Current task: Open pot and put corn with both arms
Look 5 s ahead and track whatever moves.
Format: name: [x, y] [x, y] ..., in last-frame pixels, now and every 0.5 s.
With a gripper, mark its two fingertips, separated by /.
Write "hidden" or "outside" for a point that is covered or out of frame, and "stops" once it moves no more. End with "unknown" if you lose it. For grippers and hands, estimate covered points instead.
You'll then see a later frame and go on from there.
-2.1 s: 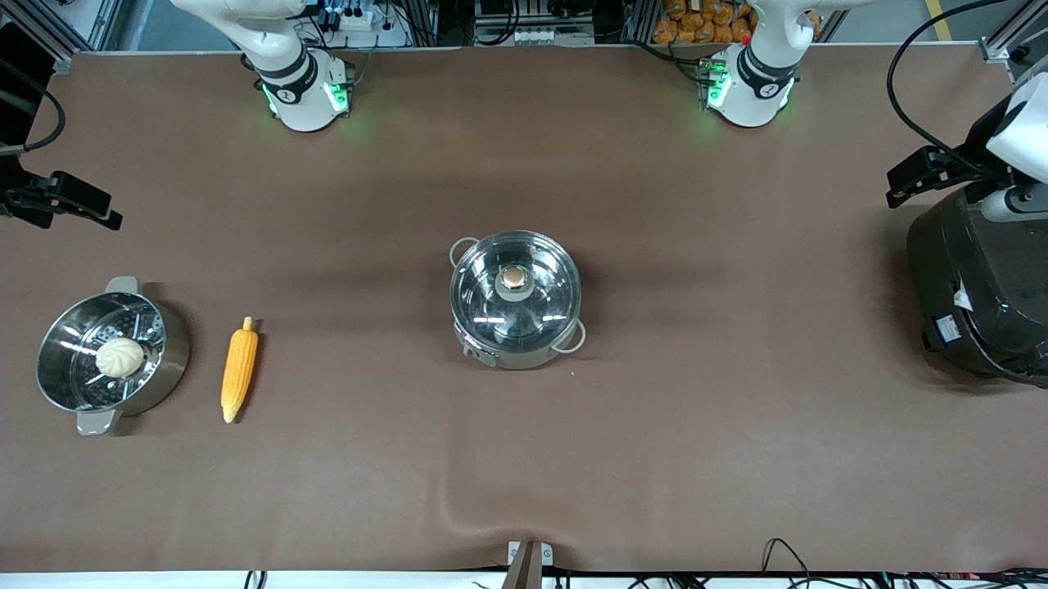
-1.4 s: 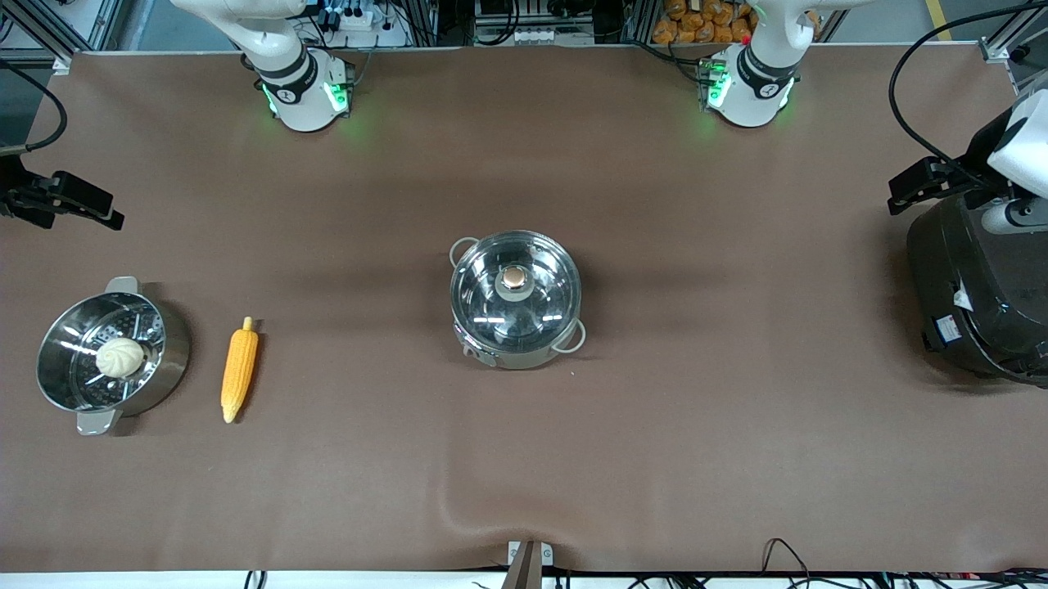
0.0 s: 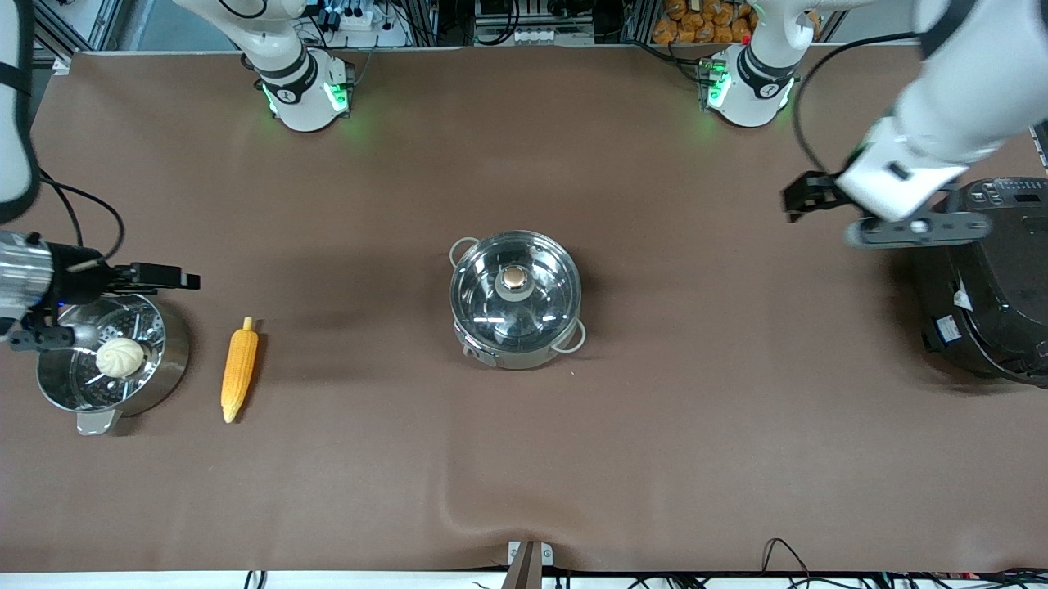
yellow corn cob: [239, 370] [239, 370] [239, 370] [239, 370] [239, 370] [239, 369] [238, 367] [218, 358] [216, 352] [253, 329] [354, 300]
glass pot lid with knob: [516, 290] [516, 290] [516, 290] [516, 290] [516, 290] [516, 290] [516, 290] [516, 290] [516, 288] [585, 286] [701, 324]
robot's left gripper: [794, 217]/[860, 214] [651, 243]/[710, 232] [534, 273]/[580, 249] [501, 289]/[543, 263] [500, 298]/[537, 274] [504, 297]/[534, 278] [507, 296]/[528, 283] [507, 296]/[528, 283] [501, 281]/[522, 269] [575, 285]/[599, 271] [704, 331]/[728, 317]
robot's right gripper: [158, 288]/[198, 282] [188, 314]/[233, 307] [189, 349]/[234, 345] [215, 353]/[256, 348] [218, 358]/[259, 354] [222, 368]/[259, 364] [232, 364]/[251, 361] [213, 358]/[231, 352] [210, 354]/[230, 346] [244, 331]/[263, 320] [337, 297]/[355, 281]

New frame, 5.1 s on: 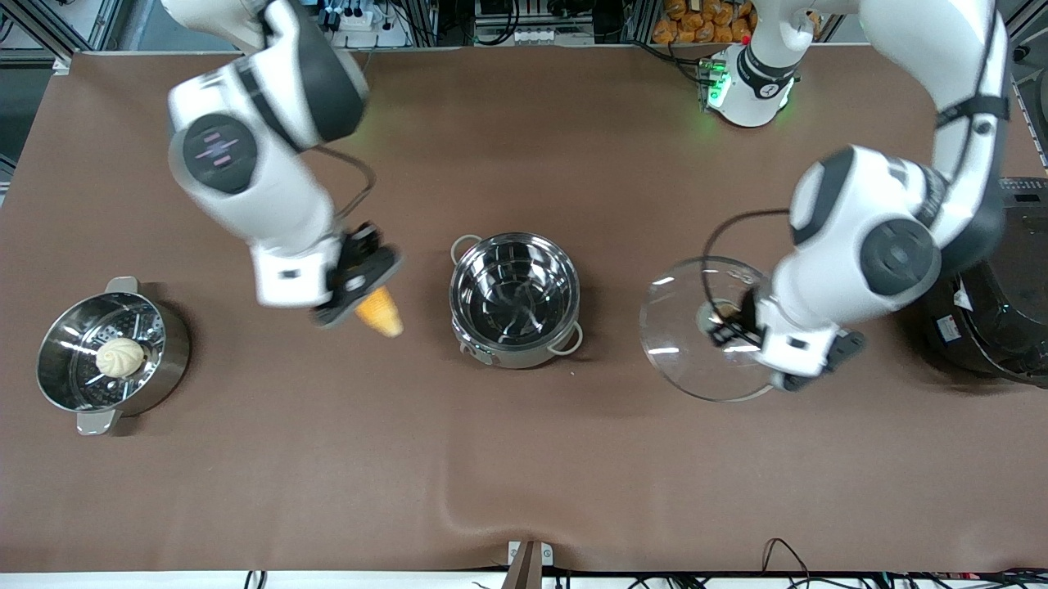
yellow corn cob: [367, 296] [474, 280] [521, 281] [519, 289] [515, 296] stops
glass pot lid with knob: [716, 329] [725, 350] [751, 345] [748, 342] stops
robot's left gripper: [717, 336]/[740, 321] [725, 358]/[746, 346] [754, 351]/[773, 341] [745, 346]/[764, 337] [762, 364]/[802, 346] [802, 333]/[853, 319] [879, 277]/[938, 261] [911, 259]/[975, 247] [918, 217]/[986, 208] [911, 204]/[980, 195] [903, 199]/[972, 193]
robot's right gripper: [352, 291]/[370, 275] [451, 280]/[463, 263] [513, 293]/[519, 277] [509, 296]/[515, 281] [501, 308]/[513, 276] [458, 311]/[480, 270] [352, 315]/[391, 274] [170, 304]/[230, 274] [47, 229]/[118, 216] [55, 206]/[121, 207] [48, 206]/[111, 210]

